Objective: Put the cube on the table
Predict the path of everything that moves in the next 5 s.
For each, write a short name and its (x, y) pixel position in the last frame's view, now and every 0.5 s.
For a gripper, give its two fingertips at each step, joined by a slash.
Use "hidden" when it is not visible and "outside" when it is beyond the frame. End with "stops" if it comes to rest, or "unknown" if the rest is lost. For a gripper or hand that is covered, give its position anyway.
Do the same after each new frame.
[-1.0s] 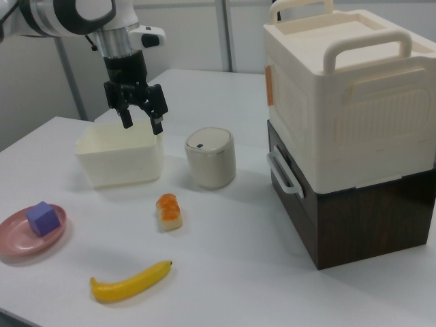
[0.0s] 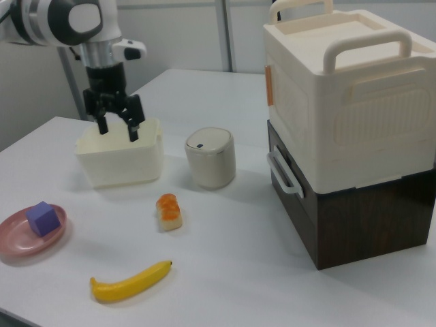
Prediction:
purple cube: (43, 219) (43, 219) (43, 219) (42, 218) (41, 218) (71, 214) (108, 210) (117, 221) (113, 235) (110, 237) (110, 237)
gripper: (135, 141)/(107, 135) (80, 169)/(52, 161) (52, 205)/(30, 196) (41, 221)/(21, 213) (38, 223)/(26, 218) (68, 208)/(57, 204) (110, 208)/(97, 205) (136, 193)/(115, 187) (152, 158)/(128, 151) (156, 146)/(130, 140) (155, 146)/(128, 140)

